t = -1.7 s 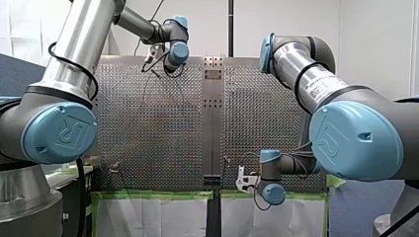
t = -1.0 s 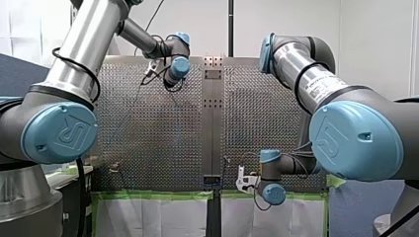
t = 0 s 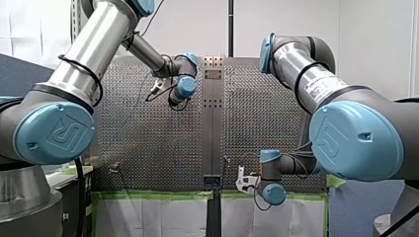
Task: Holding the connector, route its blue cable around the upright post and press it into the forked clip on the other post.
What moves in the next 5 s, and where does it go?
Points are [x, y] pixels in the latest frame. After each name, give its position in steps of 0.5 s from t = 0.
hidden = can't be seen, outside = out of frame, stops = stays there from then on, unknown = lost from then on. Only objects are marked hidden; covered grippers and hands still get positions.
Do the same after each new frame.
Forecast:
blue cable with connector: [137, 126] [139, 132] [140, 140] [142, 146] [143, 153] [144, 162] [145, 165] [148, 166] [151, 167] [154, 167] [158, 167]
robot's left gripper: [174, 102] [175, 117] [175, 132] [175, 140] [176, 156] [177, 175] [184, 177] [190, 178] [198, 178] [208, 182] [216, 178]

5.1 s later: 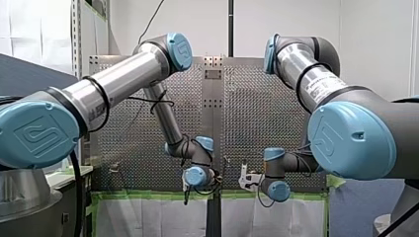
robot's left gripper: [216, 177] [214, 174] [211, 172] [214, 174] [213, 174] [209, 172] [211, 172] [210, 171] [214, 171] [216, 170] [219, 168]
robot's right gripper: [255, 177] [256, 177] [257, 178] [257, 178] [257, 178] [257, 178] [256, 178] [256, 179] [260, 179] [265, 176] [266, 173]

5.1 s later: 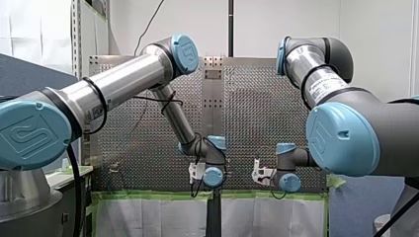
robot's right gripper: [267, 173] [267, 171] [267, 171] [268, 170] [268, 169] [267, 166] stops

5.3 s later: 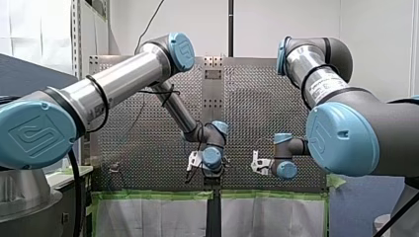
robot's right gripper: [265, 165] [266, 165] [266, 165] [265, 165] [265, 167] [264, 172] [263, 169] [263, 162] [263, 165] [262, 152] [264, 159]

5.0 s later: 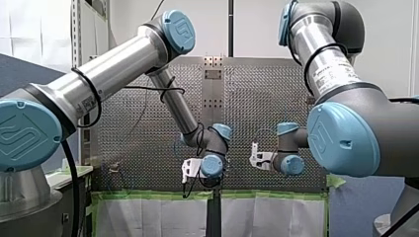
blue cable with connector: [161, 167] [163, 165] [166, 158] [165, 156] stops
robot's left gripper: [214, 171] [217, 169] [219, 151] [214, 151] [217, 149] [210, 148] [208, 155] [207, 159] [211, 160] stops

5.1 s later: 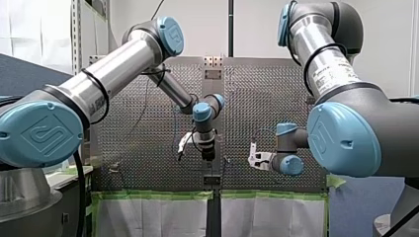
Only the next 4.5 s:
blue cable with connector: [164, 154] [163, 155] [162, 157] [161, 159] [160, 161] [160, 163] [159, 164] stops
robot's left gripper: [210, 162] [208, 164] [207, 168] [204, 174] [198, 174] [198, 180] [202, 185] [204, 183] [201, 180] [200, 175]

